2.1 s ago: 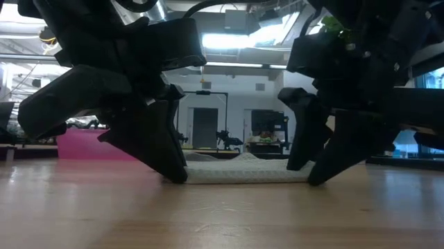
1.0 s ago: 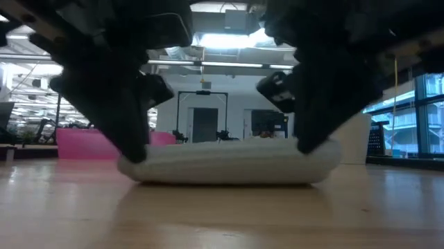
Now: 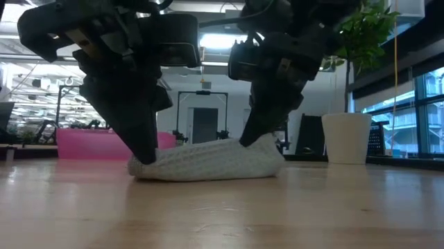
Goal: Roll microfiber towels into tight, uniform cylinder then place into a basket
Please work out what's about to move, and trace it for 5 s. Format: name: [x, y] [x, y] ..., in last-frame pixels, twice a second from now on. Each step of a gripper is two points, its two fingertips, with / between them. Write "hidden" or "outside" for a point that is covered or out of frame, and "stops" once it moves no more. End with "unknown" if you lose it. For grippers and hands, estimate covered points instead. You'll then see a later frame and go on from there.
white waffle-weave towel: [210, 161] [204, 167] [197, 158] [203, 165] [203, 165] [205, 163] [205, 163] [204, 165] [204, 165] [199, 160] [201, 161]
robot's left gripper: [141, 159]/[141, 159] [141, 158]/[141, 158] [153, 128]/[153, 128] [147, 158]/[147, 158] [149, 167]/[149, 167] [149, 168]/[149, 168] [149, 168]/[149, 168] [149, 168]/[149, 168] [151, 165]/[150, 166] [155, 118]/[150, 117] [162, 155]/[156, 160]
robot's right gripper: [240, 142]/[240, 142] [237, 168]/[237, 168] [238, 172]/[238, 172] [238, 172]/[238, 172] [235, 167]/[235, 168] [244, 139]/[244, 142] [233, 128]/[232, 131] [244, 160]/[243, 162] stops

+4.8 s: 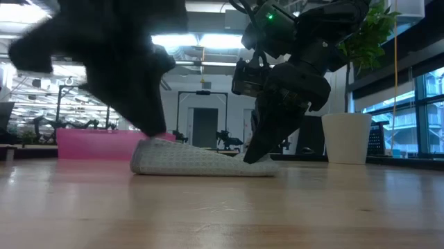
white waffle-weave towel: [200, 160] [202, 161] [204, 161] [205, 161] [205, 161] [205, 162] [204, 162] [203, 162] [205, 162] [216, 164] [214, 162]
robot's left gripper: [162, 132]/[156, 134] [161, 168]/[156, 173] [149, 186]/[149, 186] [148, 187]/[148, 187] [150, 186]/[150, 186] [151, 186]/[151, 186] [151, 186]/[151, 186] [151, 186]/[151, 186] [142, 179]/[142, 179] [107, 169]/[107, 169] [96, 171]/[96, 171]
robot's right gripper: [243, 160]/[243, 162] [244, 160]/[243, 162] [244, 160]/[242, 161] [256, 119]/[253, 122] [273, 153]/[267, 154] [266, 148]/[256, 148] [266, 149]/[252, 146] [260, 181]/[249, 172] [259, 181]/[258, 181] [263, 146]/[262, 146] [261, 142]/[260, 142]

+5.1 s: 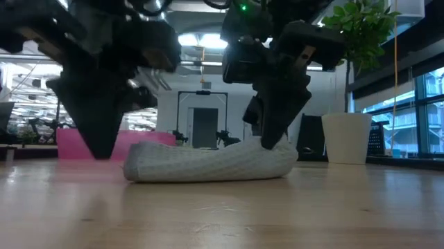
white waffle-weave towel: [213, 162] [216, 161] [220, 158] [225, 157] [230, 157] [235, 156] [229, 156] [220, 156] [215, 156] stops
robot's left gripper: [101, 156]/[101, 156] [157, 136]/[157, 136] [163, 177]/[163, 177] [162, 180]/[162, 180] [162, 181]/[162, 181] [161, 181]/[161, 181] [161, 182]/[161, 182] [162, 182]/[162, 182] [160, 128]/[160, 128] [185, 108]/[183, 108] [180, 138]/[178, 139]
robot's right gripper: [262, 142]/[261, 143] [265, 140]/[264, 140] [265, 134]/[264, 134] [263, 116]/[263, 117] [284, 110]/[283, 111] [280, 122]/[280, 123] [260, 135]/[260, 136] [252, 155]/[252, 156] [251, 162]/[251, 163] stops

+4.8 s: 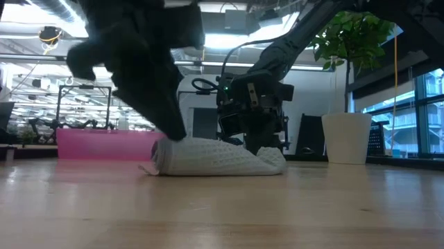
robot's left gripper: [182, 134]/[180, 136] [180, 139]/[178, 140] [184, 125]/[182, 125] [185, 130]/[184, 129] [177, 161]/[176, 162] [173, 154]/[173, 154] [180, 140]/[180, 140] [180, 162]/[180, 162] [175, 169]/[175, 169] [167, 171]/[167, 171] [155, 173]/[155, 173]
robot's right gripper: [249, 162]/[250, 163] [249, 162]/[249, 163] [248, 162]/[249, 163] [248, 162]/[249, 163] [248, 162]/[249, 163] [251, 162]/[252, 163] [254, 163]/[255, 164] [253, 163]/[253, 164] [246, 149]/[248, 164] [243, 121]/[244, 132] [247, 115]/[241, 123]

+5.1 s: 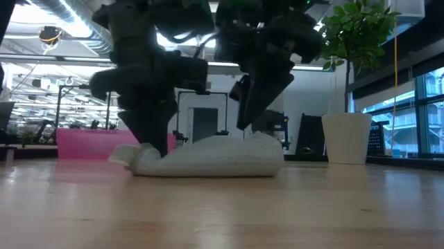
white waffle-weave towel: [208, 158] [186, 161] [183, 163] [180, 165] [178, 167] [171, 163] [169, 163] [169, 163] [170, 165] [167, 165] [162, 164]
robot's left gripper: [150, 174]/[150, 174] [119, 180]/[119, 180] [117, 180]/[117, 180] [116, 180]/[116, 180] [124, 178]/[121, 179] [123, 154]/[115, 155] [110, 106]/[96, 104] [115, 148]/[100, 152] [110, 175]/[95, 182] [91, 190]/[89, 191] [86, 193]/[85, 193]
robot's right gripper: [245, 115]/[238, 122] [268, 123]/[256, 130] [223, 131]/[211, 135] [224, 163]/[214, 163] [222, 179]/[213, 178] [221, 179]/[212, 178] [220, 179]/[213, 179] [222, 178]/[214, 179] [221, 178]/[213, 179] [220, 176]/[212, 177] [262, 175]/[245, 172]

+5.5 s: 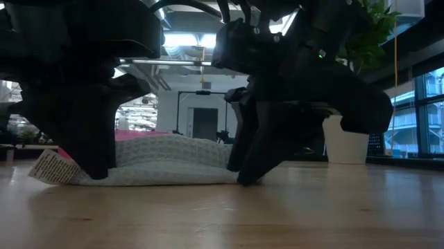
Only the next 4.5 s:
white waffle-weave towel: [158, 163] [154, 159] [149, 156] [147, 155] [146, 156] [140, 159] [130, 162] [119, 163] [112, 168] [110, 161]
robot's left gripper: [85, 194]/[85, 194] [73, 194]/[73, 194] [38, 155]/[37, 155] [30, 148]/[29, 148] [43, 149]/[43, 149] [54, 155]/[54, 155] [54, 157]/[54, 157] [10, 157]/[10, 157] outside outside
robot's right gripper: [242, 186]/[233, 178] [249, 192]/[248, 192] [254, 139]/[254, 139] [236, 116]/[236, 116] [216, 107]/[216, 108] [195, 130]/[195, 131] [185, 142]/[185, 143] [179, 134]/[179, 135] [179, 131]/[180, 132] [163, 113]/[164, 113]

